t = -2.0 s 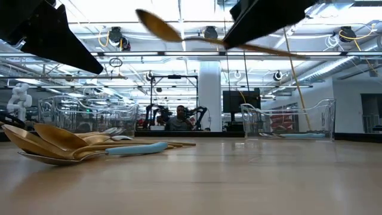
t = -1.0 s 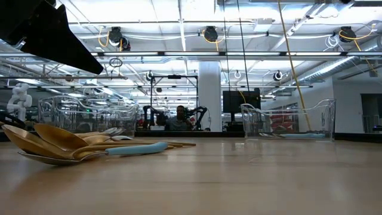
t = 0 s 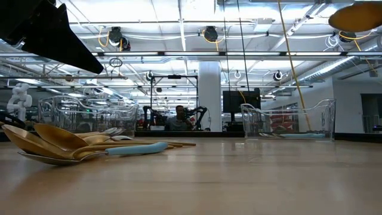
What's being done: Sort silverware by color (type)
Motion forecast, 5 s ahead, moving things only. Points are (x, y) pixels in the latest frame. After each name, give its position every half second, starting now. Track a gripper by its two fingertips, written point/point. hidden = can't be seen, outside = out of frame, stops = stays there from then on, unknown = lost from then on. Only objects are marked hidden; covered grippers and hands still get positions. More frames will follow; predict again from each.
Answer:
gold spoon: (359, 17) (380, 45) hidden hidden hidden hidden hidden hidden hidden hidden hidden
robot's left gripper: (97, 68)/(103, 72) (101, 69)/(107, 74) (118, 69)/(126, 75) (129, 68)/(137, 73) (129, 68)/(138, 74) (131, 67)/(140, 71) (134, 74)/(143, 76) (145, 97)/(155, 101) (138, 119)/(145, 123) (141, 118)/(146, 121) (135, 141)/(139, 148)

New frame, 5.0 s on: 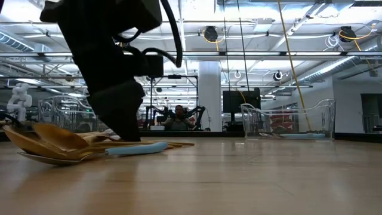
gold spoon: (124, 142) (130, 134) (135, 125) (135, 98) (132, 57) (128, 17) (129, 9) (130, 10) (131, 10) (125, 8) (125, 8)
robot's left gripper: (135, 141)/(139, 148) (138, 151)/(140, 157) (143, 147)/(144, 148) (175, 82)/(175, 83) (176, 35)/(176, 36) outside outside outside outside outside outside
robot's right gripper: outside outside outside (348, 62)/(331, 65) (311, 14)/(302, 24) (271, 6)/(270, 14) outside outside outside outside outside

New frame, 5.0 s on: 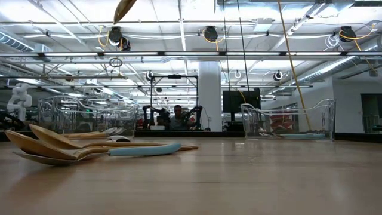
gold spoon: (125, 8) (129, 10) (150, 10) (184, 10) (207, 10) (209, 9) (211, 11) (209, 11) (204, 19) (204, 20) (221, 22)
robot's left gripper: outside outside outside outside outside outside outside outside (261, 12)/(261, 11) (228, 18)/(228, 18) (224, 38)/(224, 38)

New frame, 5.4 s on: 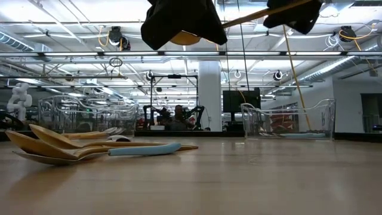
gold spoon: (234, 23) (245, 24) (255, 35) (292, 26) (342, 18) hidden hidden hidden hidden hidden hidden
robot's left gripper: (223, 38)/(223, 39) (223, 38)/(223, 38) (224, 35)/(226, 43) (220, 22)/(230, 31) (201, 29)/(211, 37) (200, 29)/(210, 37) (201, 32)/(211, 40) (202, 32)/(213, 39) (205, 36)/(216, 42) (167, 65)/(174, 69) (130, 98)/(131, 104)
robot's right gripper: (263, 28)/(260, 43) (257, 39)/(256, 48) (263, 51)/(263, 53) (327, 46)/(326, 48) outside outside outside outside outside outside outside

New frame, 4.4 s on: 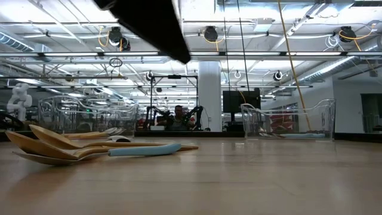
gold spoon: (100, 143) (100, 143) (100, 143) (101, 143) (102, 143) (103, 143) (138, 120) (184, 44) (201, 24) (210, 21) (219, 18)
gold spoon: (82, 150) (82, 150) (82, 150) (82, 150) (82, 150) (82, 150) (97, 151) (100, 151) stops
blue-handled spoon: (101, 154) (101, 154) (101, 154) (101, 154) (101, 154) (101, 154) (111, 156) stops
robot's left gripper: (181, 56)/(191, 60) (132, 94)/(133, 101) (140, 102)/(141, 107) (127, 119)/(127, 129) (131, 131)/(131, 142) (132, 147)/(131, 155) (147, 135)/(147, 136) (184, 47)/(184, 47) (202, 24)/(202, 25) (212, 34)/(212, 35) (221, 28)/(220, 28)
robot's right gripper: outside outside outside outside outside outside outside outside/(322, 2) outside/(266, 9) (238, 23)/(242, 37) (243, 38)/(246, 49)

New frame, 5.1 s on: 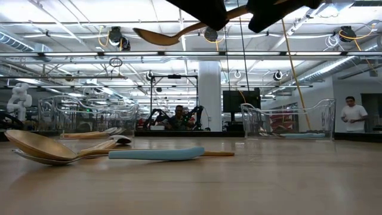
gold spoon: (221, 18) (230, 20) (289, 24) (341, 23) hidden hidden hidden hidden hidden hidden hidden
robot's left gripper: (224, 25)/(224, 25) (225, 27)/(224, 28) outside/(222, 1) (209, 4)/(212, 3) (207, 1)/outside (208, 1)/outside outside outside (149, 36)/(140, 31) (143, 99)/(138, 106) (143, 131)/(139, 140)
robot's right gripper: (246, 46)/(248, 56) (252, 59)/(252, 60) (338, 50)/(338, 51) outside outside outside outside outside outside outside outside

